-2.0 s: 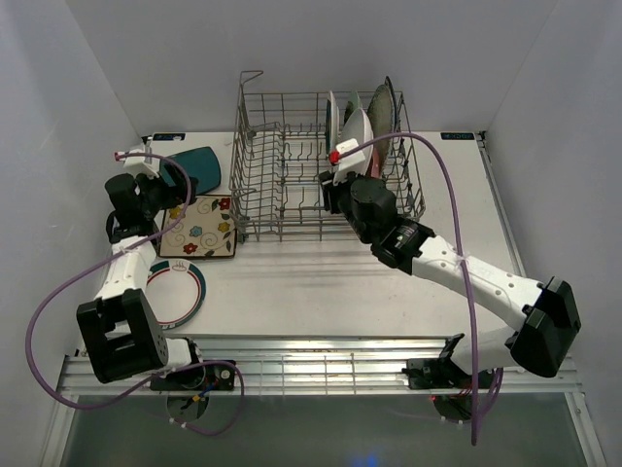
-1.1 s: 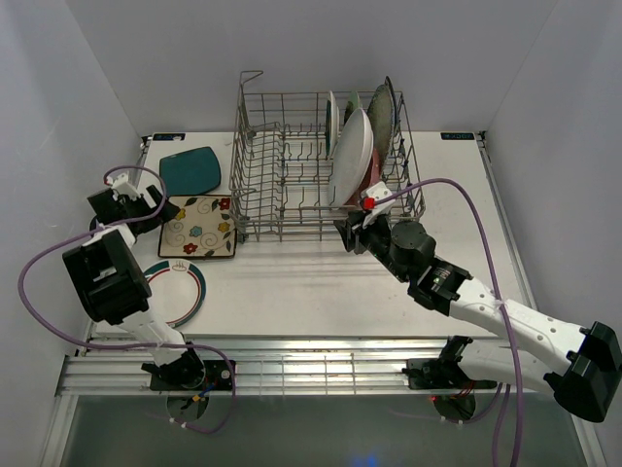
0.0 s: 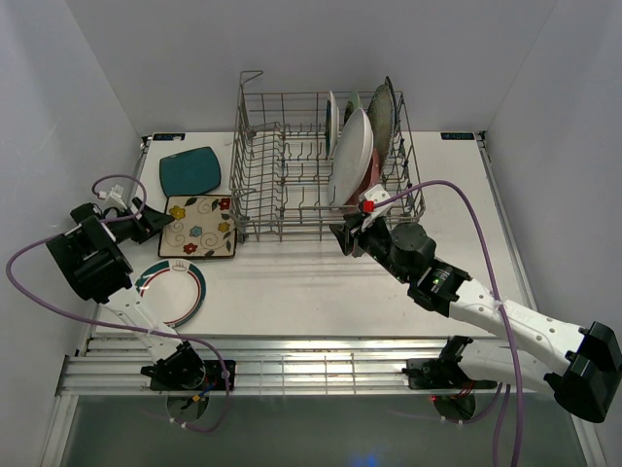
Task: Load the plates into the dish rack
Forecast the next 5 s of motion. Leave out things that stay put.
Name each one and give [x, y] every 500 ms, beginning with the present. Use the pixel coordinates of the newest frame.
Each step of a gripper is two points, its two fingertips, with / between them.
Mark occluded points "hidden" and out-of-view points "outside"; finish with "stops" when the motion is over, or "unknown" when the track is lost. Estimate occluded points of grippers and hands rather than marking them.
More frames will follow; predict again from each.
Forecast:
square cream floral plate: [198, 227] [198, 227] [200, 227] [197, 226] [186, 222] [173, 217] [170, 204] [170, 180] [160, 170] [152, 143] [156, 127]
robot's left gripper: [162, 227]/[173, 217] [169, 227]/[173, 223] [172, 226]/[173, 224] [167, 221]/[168, 220] [160, 214]/[161, 214] [146, 204]/[147, 203] [149, 188]/[151, 187] [144, 161]/[146, 161] [137, 152]/[140, 152] [124, 123]/[126, 123] [124, 99]/[126, 99]
robot's right gripper: [330, 224]/[342, 215] [330, 224]/[342, 216] [329, 225]/[342, 216] [328, 226]/[341, 217] [327, 227]/[340, 218] [326, 227]/[339, 218] [324, 226]/[336, 217] [323, 227]/[336, 218] [322, 228]/[334, 218] [319, 225]/[331, 215] [309, 214]/[320, 204]

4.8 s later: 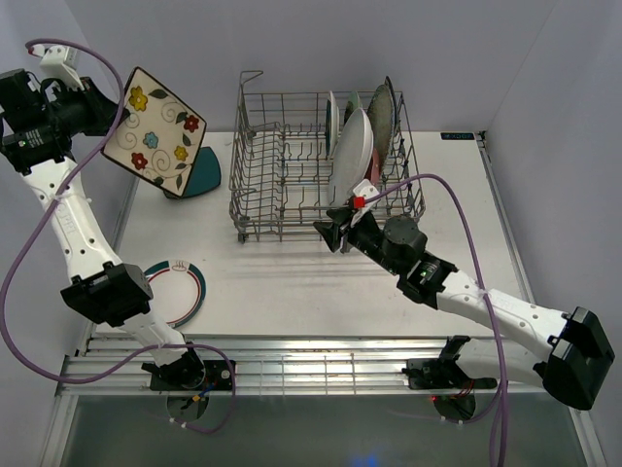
square cream floral plate: [154, 131] [160, 117] [177, 113] [206, 118] [229, 121] [227, 120] [234, 127] [241, 133] [245, 145] [252, 165] [258, 162]
robot's left gripper: [125, 109]/[127, 109] [128, 91]/[130, 91] [144, 85]/[146, 85] [186, 91]/[187, 91] [199, 88]/[201, 88] [199, 89]/[200, 89] [205, 97]/[206, 97] [209, 104]/[210, 104] [209, 105]/[215, 105] [200, 96]/[215, 98] [189, 93]/[210, 97]
robot's right gripper: [314, 220]/[326, 211] [294, 201]/[309, 186] [281, 173]/[287, 165] [275, 157]/[276, 152] [273, 154]/[275, 149] [273, 154]/[276, 150] [272, 148]/[274, 145] [272, 149]/[272, 149] [276, 154]/[276, 154] [284, 163]/[284, 163] [290, 157]/[290, 157]

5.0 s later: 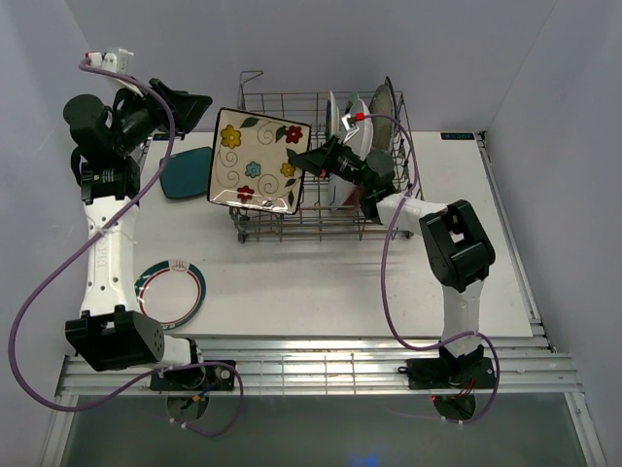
square cream floral plate: [259, 161] [263, 153] [264, 142] [266, 143] [279, 132] [293, 104] [288, 102] [291, 96] [294, 104] [306, 122] [309, 132]
robot's left gripper: [188, 92]/[210, 96] [179, 99]/[205, 106] [179, 114]/[207, 120] [181, 124]/[209, 129] [181, 126]/[209, 132] [181, 127]/[209, 132] [182, 129]/[210, 135] stops
robot's right gripper: [290, 156]/[291, 156] [294, 150]/[294, 150] [296, 137]/[296, 137] [298, 135]/[299, 136] [305, 136]/[305, 136] [325, 84]/[326, 84] [328, 96]/[328, 96] [332, 87]/[333, 87] [310, 87]/[311, 87] [310, 100]/[311, 100] [320, 109]/[320, 109]

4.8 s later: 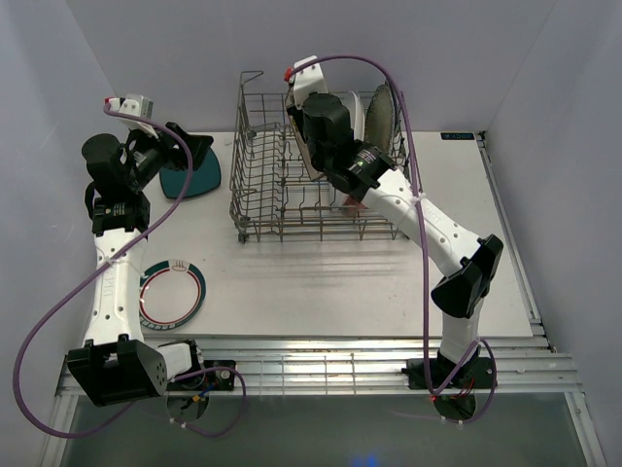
square cream floral plate: [309, 132] hidden hidden [330, 175] [331, 175] [333, 177] stops
robot's left gripper: [184, 131]/[211, 136] [185, 131]/[212, 137] [186, 132]/[213, 138] [187, 132]/[214, 138] [188, 133]/[214, 139] [189, 134]/[215, 140] [190, 135]/[215, 141] [191, 136]/[216, 141] [195, 138]/[219, 143] stops
robot's right gripper: [314, 107]/[315, 106] [324, 112]/[324, 112] [330, 129]/[331, 129] [332, 141]/[332, 141] [335, 143]/[335, 143] [339, 148]/[341, 147] [344, 132]/[353, 131] [354, 109]/[368, 109] [362, 103]/[374, 102] [355, 103]/[372, 102] [358, 102]/[367, 101]

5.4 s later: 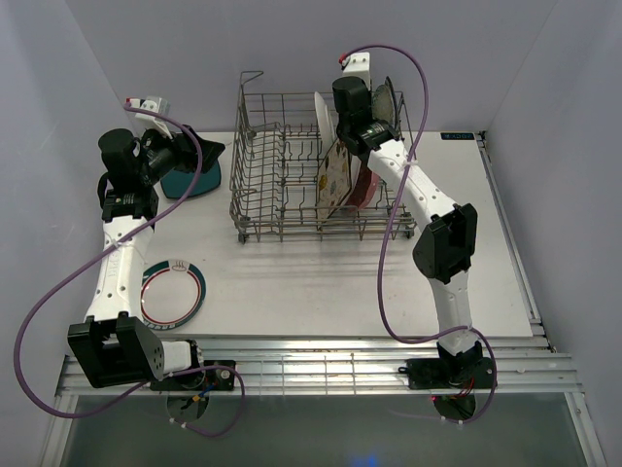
robot's right gripper: [357, 105]/[365, 104] [360, 105]/[361, 105] [361, 108]/[361, 107] [364, 114]/[365, 114] [364, 130]/[364, 130] [368, 141]/[368, 141] [367, 152]/[368, 152] [367, 158]/[368, 158] [367, 160]/[368, 160] [360, 163]/[373, 165] [349, 159]/[381, 162]

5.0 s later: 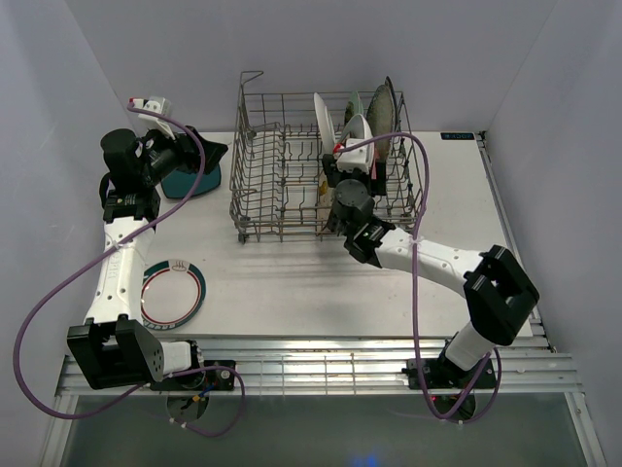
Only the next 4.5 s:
robot's left gripper: [201, 139]/[226, 145] [201, 140]/[227, 146] [196, 139]/[223, 142] [168, 154]/[191, 148] [160, 170]/[182, 163] [169, 168]/[196, 182] [179, 189]/[198, 211] [180, 187]/[196, 210] [180, 184]/[195, 207] [182, 176]/[194, 196]
robot's right gripper: [349, 159]/[381, 162] [357, 155]/[391, 157] [377, 147]/[377, 147] [354, 154]/[354, 154] [360, 181]/[360, 181] [354, 183]/[354, 183] [353, 183]/[354, 183] stops

